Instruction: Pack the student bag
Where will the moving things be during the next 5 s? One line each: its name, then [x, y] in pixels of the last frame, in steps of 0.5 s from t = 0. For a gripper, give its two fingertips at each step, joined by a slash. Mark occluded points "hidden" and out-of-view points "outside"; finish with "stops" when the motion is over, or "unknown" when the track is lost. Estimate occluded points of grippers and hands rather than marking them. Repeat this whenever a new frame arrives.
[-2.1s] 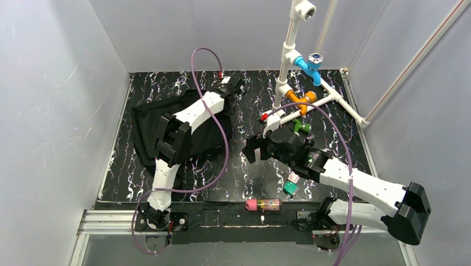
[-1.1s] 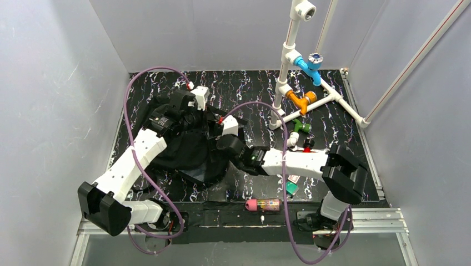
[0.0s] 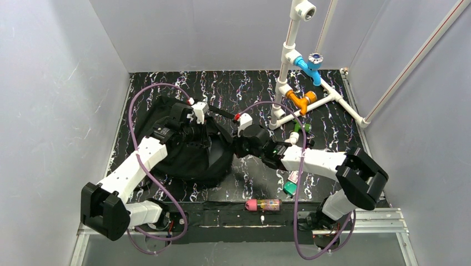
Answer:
black backpack: [184, 142] [184, 142] [184, 143] [183, 143] [183, 143] [183, 143] [186, 144] [189, 144] [191, 142] [192, 140] [194, 137]
left gripper: [203, 147]/[209, 146] [205, 154]/[212, 153] [205, 158]/[212, 157] [205, 158]/[212, 157] [205, 158]/[212, 157] [205, 157]/[212, 156] [199, 135]/[207, 132] [200, 120]/[207, 116] [209, 121]/[216, 117] [218, 122]/[225, 117] [222, 122]/[228, 118]
right gripper: [235, 155]/[233, 149] [235, 157]/[232, 150] [232, 156]/[230, 145] [224, 153]/[223, 140] [221, 151]/[220, 141] [219, 149]/[217, 142] [225, 147]/[223, 141] [231, 146]/[228, 141] [233, 148]/[230, 143] [235, 150]/[232, 145] [237, 150]/[234, 145]

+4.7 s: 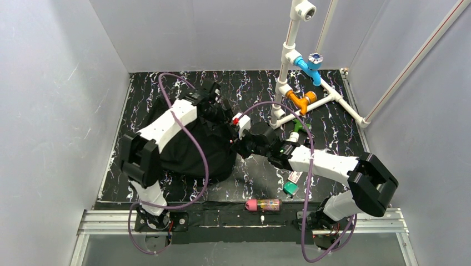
black backpack: [194, 139] [195, 135] [186, 129] [184, 132] [185, 137] [186, 138] [182, 137] [177, 136] [175, 134] [170, 134] [192, 141]
left gripper: [223, 126]/[230, 121] [220, 118]/[226, 114] [199, 99]/[204, 95] [201, 104]/[208, 100] [213, 123]/[224, 120] [220, 129]/[230, 128] [212, 121]/[221, 117] [203, 110]/[211, 104] [197, 101]/[205, 93] [190, 98]/[197, 90] [219, 126]/[227, 124]
right gripper: [235, 151]/[233, 146] [239, 149]/[236, 144] [230, 159]/[227, 154] [222, 163]/[219, 158] [228, 165]/[225, 160] [232, 167]/[229, 161] [223, 166]/[220, 161] [215, 165]/[212, 160] [215, 165]/[212, 160] [207, 167]/[204, 162] [244, 177]/[236, 163]

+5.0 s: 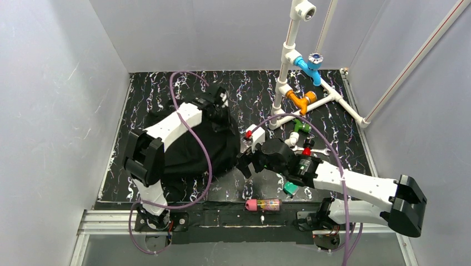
black backpack: [193, 141] [195, 144] [198, 148] [198, 149] [199, 150] [204, 152] stops
left gripper: [221, 128]/[229, 126] [198, 139]/[206, 135] [176, 150]/[183, 144] [167, 152]/[175, 145] [169, 148]/[177, 141] [187, 138]/[195, 134] [196, 131]/[202, 126] [195, 130]/[201, 124] [193, 129]/[199, 123] [191, 131]/[197, 125] [189, 134]/[196, 127]
right gripper: [247, 177]/[238, 163] [226, 152]/[220, 141] [205, 127]/[203, 119] [196, 127]/[194, 120] [190, 132]/[187, 125] [215, 139]/[213, 133] [219, 139]/[217, 133] [219, 139]/[217, 133] [219, 140]/[218, 134] [216, 139]/[214, 129] [207, 130]/[203, 118]

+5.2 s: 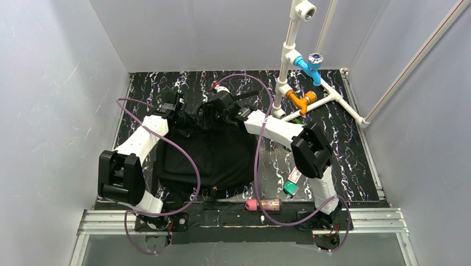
left gripper: [188, 135]/[195, 128] [189, 140]/[196, 133] [185, 146]/[193, 140] [181, 153]/[189, 148] [183, 150]/[191, 147] [197, 142]/[204, 139] [209, 135]/[216, 132] [207, 136]/[214, 133] [206, 136]/[213, 133] [203, 133]/[209, 131] [200, 130]/[205, 128]
right gripper: [204, 126]/[200, 115] [210, 130]/[206, 124] [210, 135]/[207, 129] [211, 140]/[207, 134] [222, 148]/[220, 141] [224, 148]/[222, 141] [226, 148]/[224, 142] [227, 148]/[225, 142] [228, 148]/[225, 142] [239, 174]/[236, 166] [251, 201]/[248, 191]

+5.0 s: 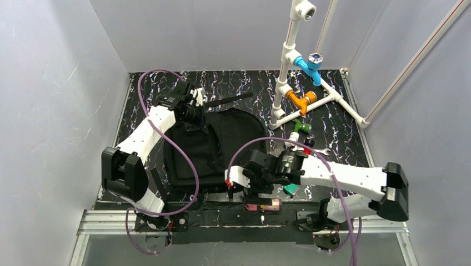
pink-capped pencil tube: [263, 205] [263, 205] [262, 203] [245, 179] [222, 147] [214, 138] [212, 143] [208, 146] hidden hidden hidden
right gripper: [252, 203]/[249, 193] [253, 209]/[253, 197] [255, 209]/[255, 198] [243, 185]/[244, 175] [222, 151]/[226, 144] [210, 142]/[217, 136] [209, 147]/[214, 140] [207, 151]/[207, 138] [216, 152]/[213, 134] [240, 153]/[235, 130] [278, 167]/[275, 151]

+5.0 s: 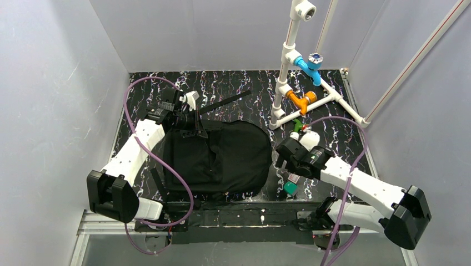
small red and white box: [295, 174] [295, 174] [295, 174] [284, 166] [253, 153] [219, 153] [210, 156] [211, 158] stops
right gripper: [280, 168]/[277, 152] [292, 177]/[285, 169] [296, 180]/[288, 173] [286, 172]/[281, 163] [255, 160]/[252, 147] [220, 158]/[217, 147] [214, 157]/[208, 147] [245, 167]/[237, 157] [284, 182]/[277, 172] [291, 178]/[282, 169] [294, 181]/[285, 173]

